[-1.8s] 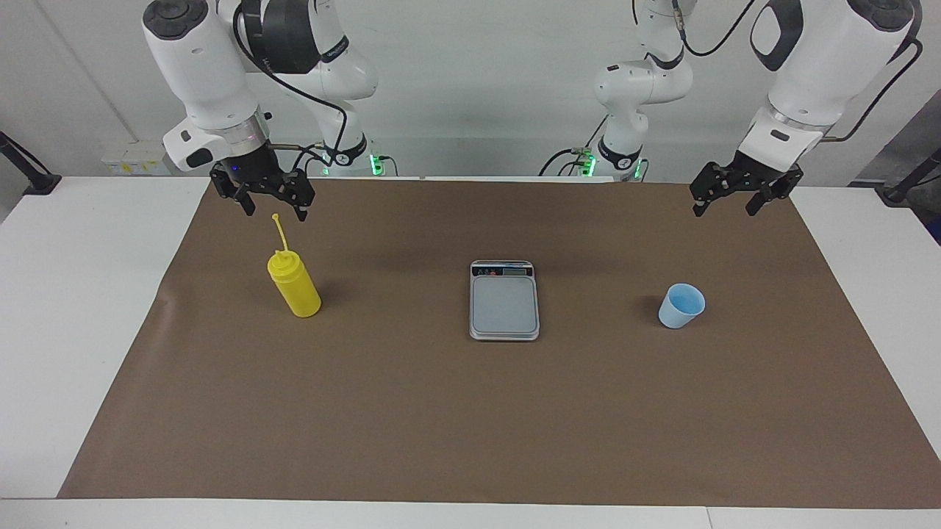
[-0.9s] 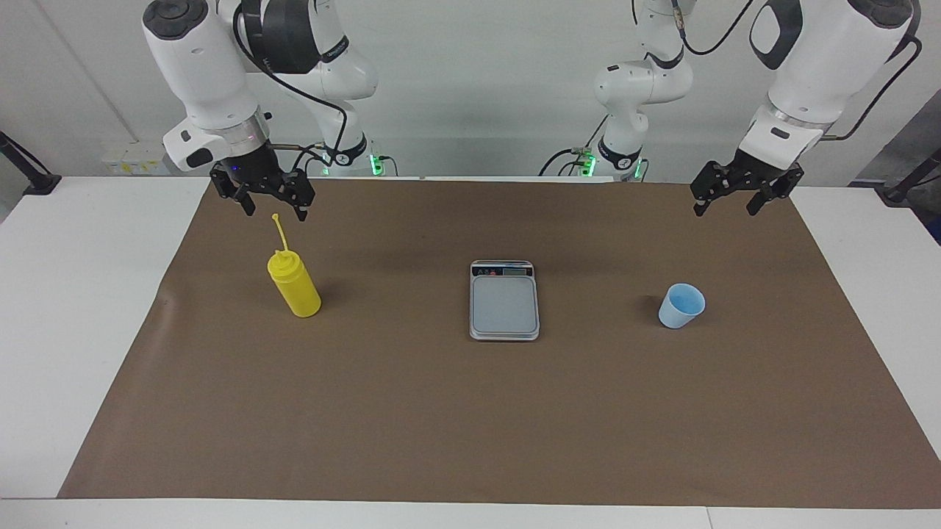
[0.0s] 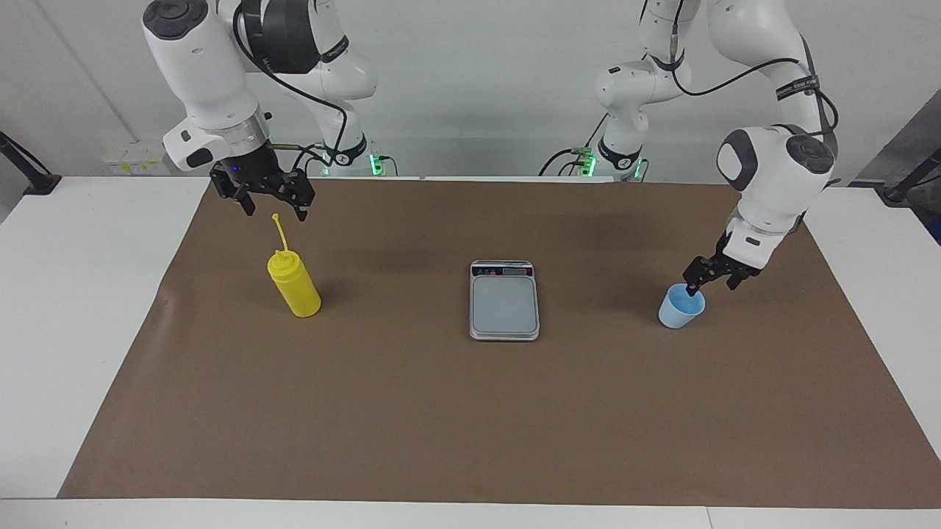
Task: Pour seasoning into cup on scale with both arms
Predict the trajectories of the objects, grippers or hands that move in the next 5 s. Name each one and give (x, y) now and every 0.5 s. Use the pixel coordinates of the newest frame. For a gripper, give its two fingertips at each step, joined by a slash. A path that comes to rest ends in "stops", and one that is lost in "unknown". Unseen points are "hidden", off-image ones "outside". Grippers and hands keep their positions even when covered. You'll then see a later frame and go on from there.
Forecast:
blue cup: (681, 306) (681, 306) (681, 306) (682, 300) (666, 296) (563, 290) (514, 295) (508, 302) stops
robot's left gripper: (695, 292)/(733, 286) (685, 306)/(720, 298) (689, 311)/(698, 309) (702, 308)/(703, 308) (651, 294)/(652, 294) (556, 289)/(558, 289) (521, 300)/(523, 300) (522, 306)/(524, 306) (521, 308)/(523, 308) (518, 310)/(535, 307) (574, 290)/(618, 280)

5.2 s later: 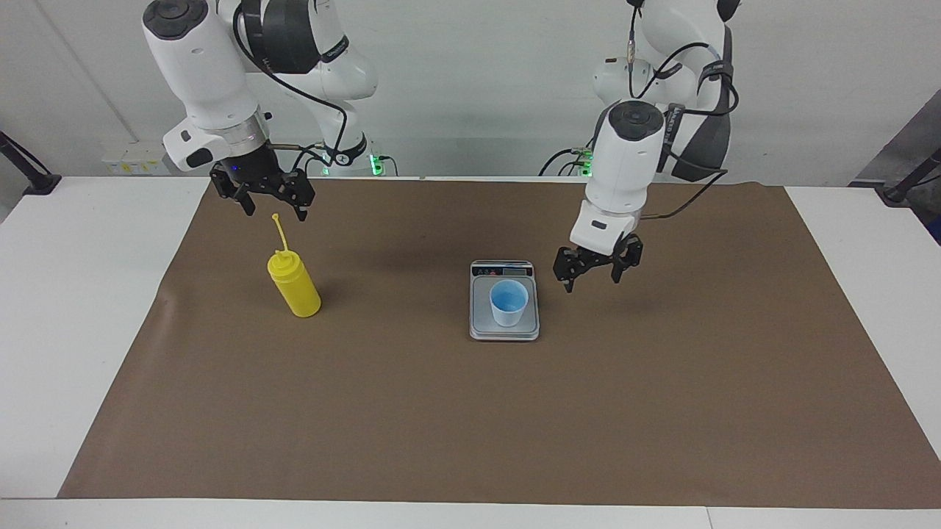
robot's left gripper: (595, 280)/(639, 271) (667, 247)/(717, 243) (703, 232)/(752, 232) (696, 226)/(745, 227) (710, 207)/(761, 208) stops

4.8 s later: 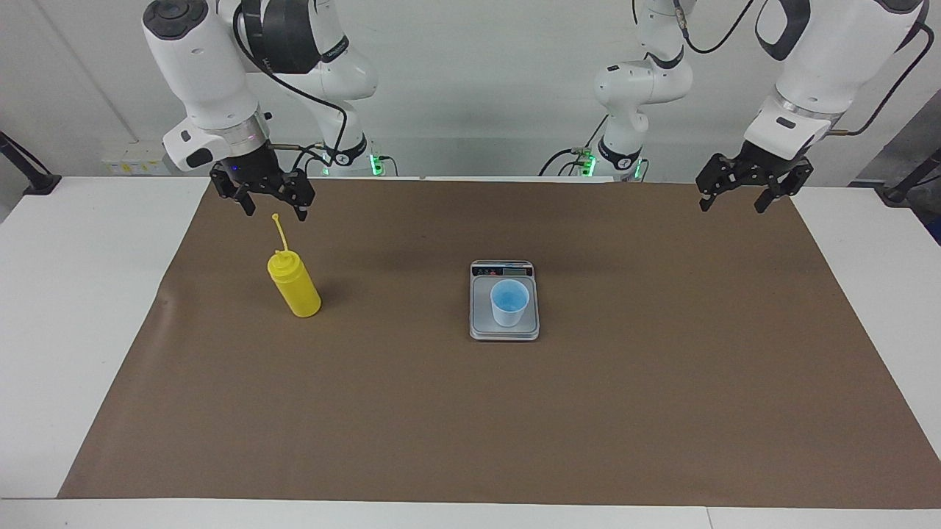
yellow squeeze bottle: (294, 282) (294, 282) (294, 282) (294, 282) (294, 282) (294, 282) (294, 282) (294, 282) (295, 281) (299, 282) (335, 290)
robot's right gripper: (253, 212)/(301, 217) (253, 212)/(301, 217) (253, 212)/(301, 217) (253, 212)/(301, 217) (254, 212)/(302, 217) (211, 213)/(254, 223) (209, 262)/(240, 278) (262, 286)/(280, 311) (291, 280)/(305, 308) (300, 281)/(308, 302) (353, 290)/(363, 311)

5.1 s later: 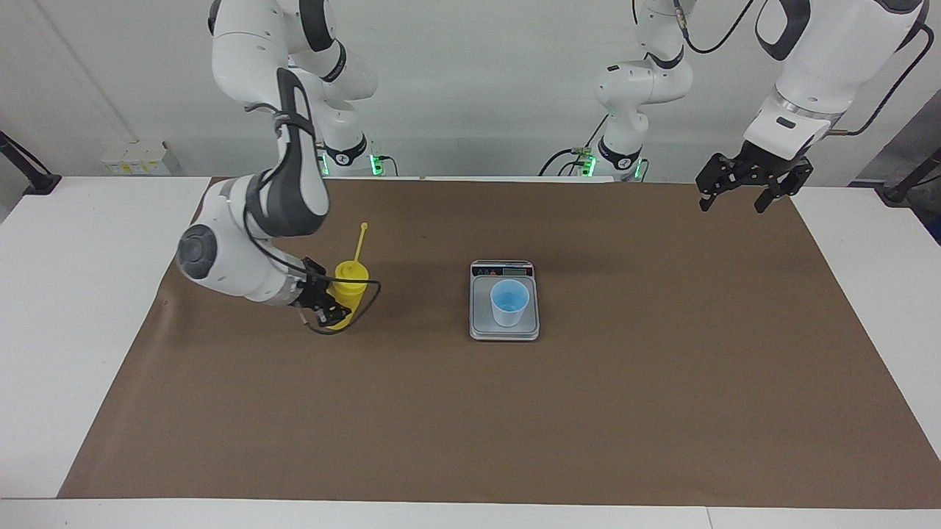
yellow squeeze bottle: (346, 292) (395, 300) (415, 309) (432, 316) (440, 320) (448, 335) (455, 334) (456, 334) (453, 332) (384, 308) (345, 298)
robot's right gripper: (363, 289)/(375, 310) (386, 291)/(397, 313) (397, 306)/(409, 329) (417, 312)/(432, 334) (430, 322)/(449, 342) (431, 333)/(451, 352) (440, 331)/(460, 350) (441, 330)/(461, 349) (432, 325)/(450, 345) (367, 299)/(374, 323) (341, 293)/(339, 318)

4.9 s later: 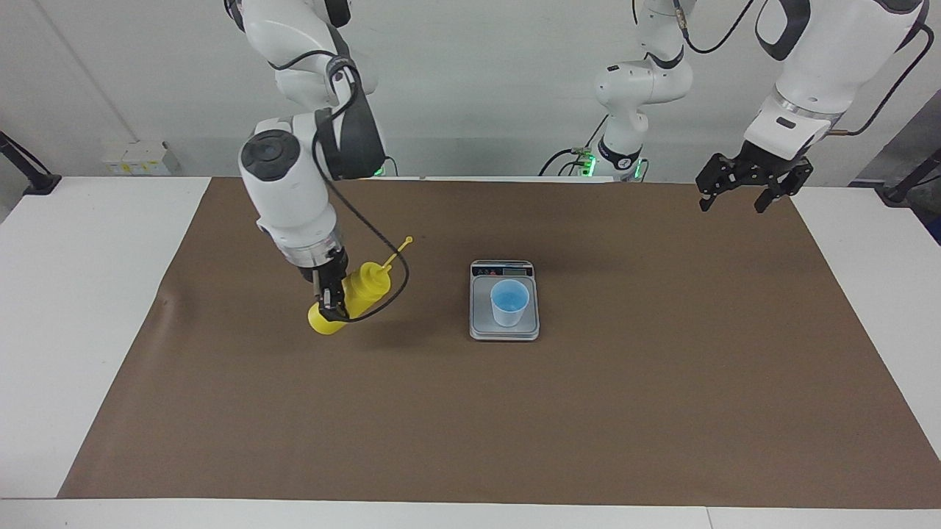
yellow squeeze bottle: (350, 298) (324, 295) (299, 290) (289, 288) (285, 294) stops
robot's right gripper: (344, 292)/(344, 317) (318, 293)/(314, 317) (299, 286)/(288, 308) (300, 287)/(287, 304) (285, 276)/(256, 307) (256, 269)/(240, 299) (257, 246)/(270, 271) (258, 240)/(293, 255) (262, 226)/(306, 237) (251, 219)/(300, 227) (256, 220)/(306, 226)

